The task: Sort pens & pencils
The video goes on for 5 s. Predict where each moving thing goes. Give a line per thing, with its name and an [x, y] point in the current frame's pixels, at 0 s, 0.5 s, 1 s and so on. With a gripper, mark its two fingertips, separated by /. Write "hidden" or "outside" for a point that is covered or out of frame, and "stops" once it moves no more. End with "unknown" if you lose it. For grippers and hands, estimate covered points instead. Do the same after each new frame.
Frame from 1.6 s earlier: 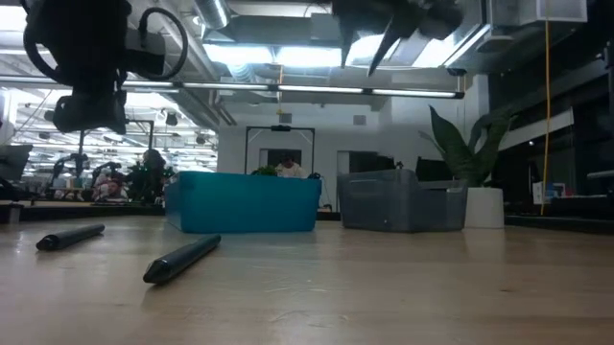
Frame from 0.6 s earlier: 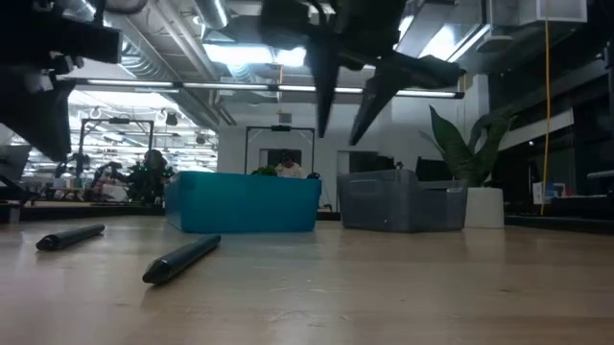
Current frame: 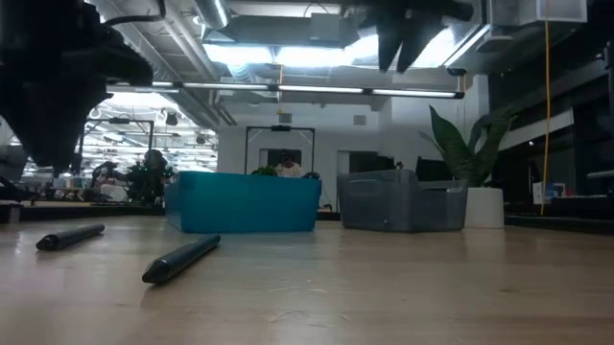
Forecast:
black pen: [70, 238] [69, 238] [70, 239] [73, 239] [90, 235] [131, 207] [184, 154] [237, 103] [280, 62] [257, 36] [246, 7]
robot's left gripper: [51, 168]/[63, 169] [61, 220]/[79, 220] [83, 247]/[104, 247] [91, 248]/[106, 248] [98, 247]/[101, 247] [132, 219]/[135, 218] [184, 160]/[187, 159] [242, 115]/[244, 113] [289, 61]/[292, 59] [256, 46]/[258, 45] [245, 9]/[247, 8]
robot's right gripper: [382, 76]/[398, 76] [399, 29]/[413, 32] [407, 19]/[416, 20] [406, 18]/[416, 18] [406, 18]/[416, 18] [406, 18]/[416, 18] [407, 20]/[418, 22] [421, 77]/[432, 78] [382, 96]/[394, 100] [356, 71]/[364, 81] outside/[324, 14]

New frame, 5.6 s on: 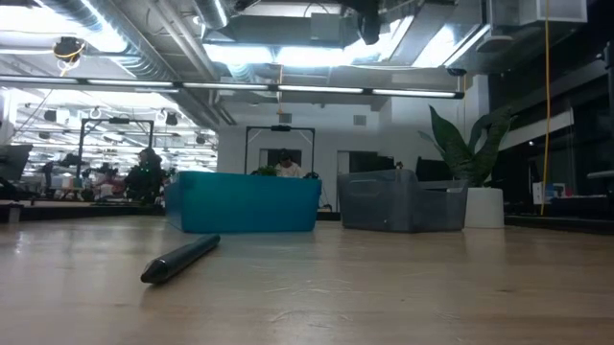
robot's left gripper: [257, 2]/outside outside outside stops
robot's right gripper: outside outside outside outside outside outside outside outside outside outside/[281, 2] outside

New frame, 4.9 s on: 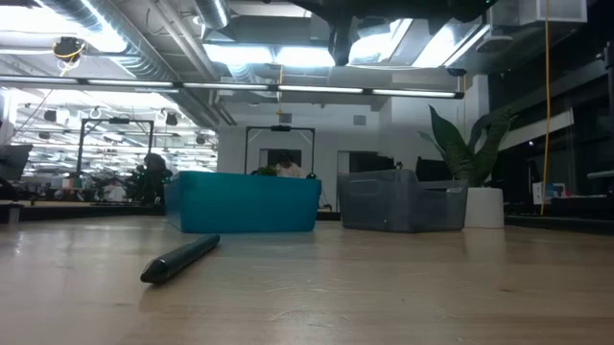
robot's left gripper: outside outside outside outside outside outside outside outside outside outside [240, 25]/[245, 21]
robot's right gripper: outside outside outside outside/[281, 0] outside/[281, 1] outside/[279, 2] outside outside outside [282, 16]/[283, 20] [311, 60]/[312, 63]

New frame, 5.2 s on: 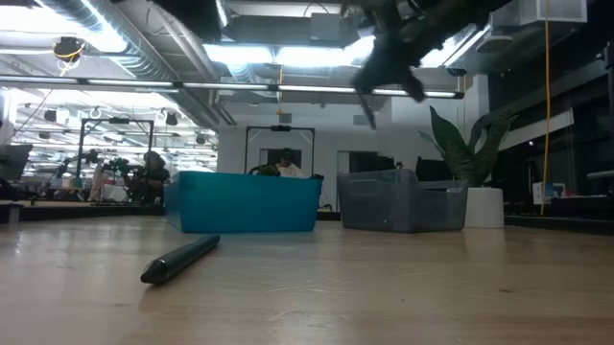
black pen: [364, 103] [397, 147] [405, 160] hidden hidden hidden hidden hidden hidden hidden hidden
robot's left gripper: [213, 42]/[219, 41] [209, 57]/[214, 57] [208, 58]/[213, 57] [203, 58]/[206, 59] [190, 64]/[193, 65] [185, 72]/[187, 73] [183, 73]/[186, 74] [183, 71]/[186, 73] [163, 91]/[165, 93] [139, 95]/[142, 97] [151, 59]/[152, 60]
robot's right gripper: [347, 84]/[348, 87] [387, 134]/[389, 135] [398, 155]/[401, 156] [401, 149]/[404, 150] [401, 175]/[404, 175] [402, 189]/[406, 190] [396, 187]/[404, 189] [387, 173]/[398, 175] [352, 54]/[365, 64] [268, 77]/[286, 100] [178, 127]/[201, 149]

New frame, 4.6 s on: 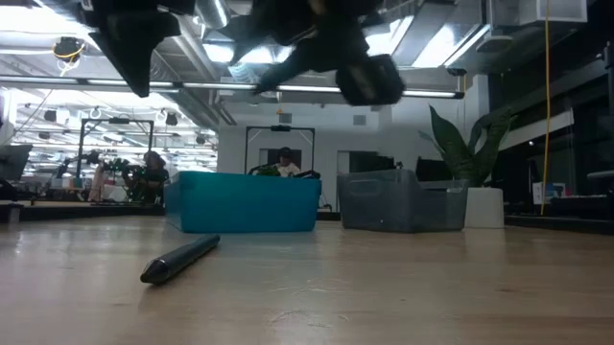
robot's left gripper: [141, 94]/[143, 96] [149, 46]/[151, 46] [136, 23]/[137, 22] [144, 21]/[145, 20] [86, 47]/[84, 45] [42, 42]/[34, 34] [134, 156]/[139, 149] [215, 170]/[222, 164] [206, 192]/[222, 182] [181, 247]/[202, 238] [196, 240]/[217, 230]
robot's right gripper: [241, 68]/[261, 93] [161, 127]/[184, 150] [185, 157]/[207, 175] [193, 163]/[206, 174] [214, 103]/[221, 111] outside outside outside outside outside outside

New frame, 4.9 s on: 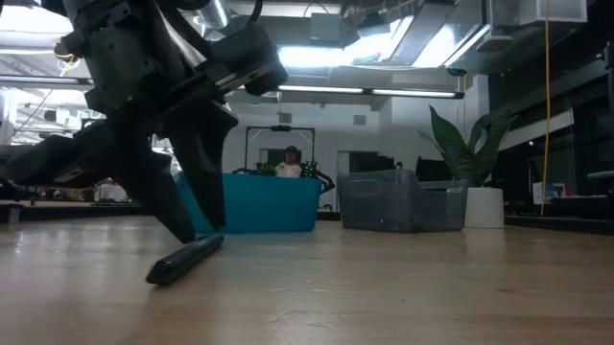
black pointed stylus pen: [185, 259] [194, 260] [200, 260] [194, 257] [194, 253] [204, 230] [228, 179] [252, 128] [266, 43] [251, 26] [263, 21]
robot's left gripper: [198, 240]/[219, 229] [192, 281]/[215, 271] [180, 293]/[193, 288] [176, 293]/[180, 292] [190, 268]/[194, 267] [215, 249]/[218, 248] [230, 207]/[233, 206] [258, 132]/[261, 130] [271, 47]/[274, 44] [256, 27]/[258, 24] [267, 12]/[269, 10]
robot's right gripper: outside outside outside outside outside outside outside [391, 6]/[394, 9] [371, 72]/[375, 77] [323, 27]/[325, 36] [324, 14]/[327, 32]

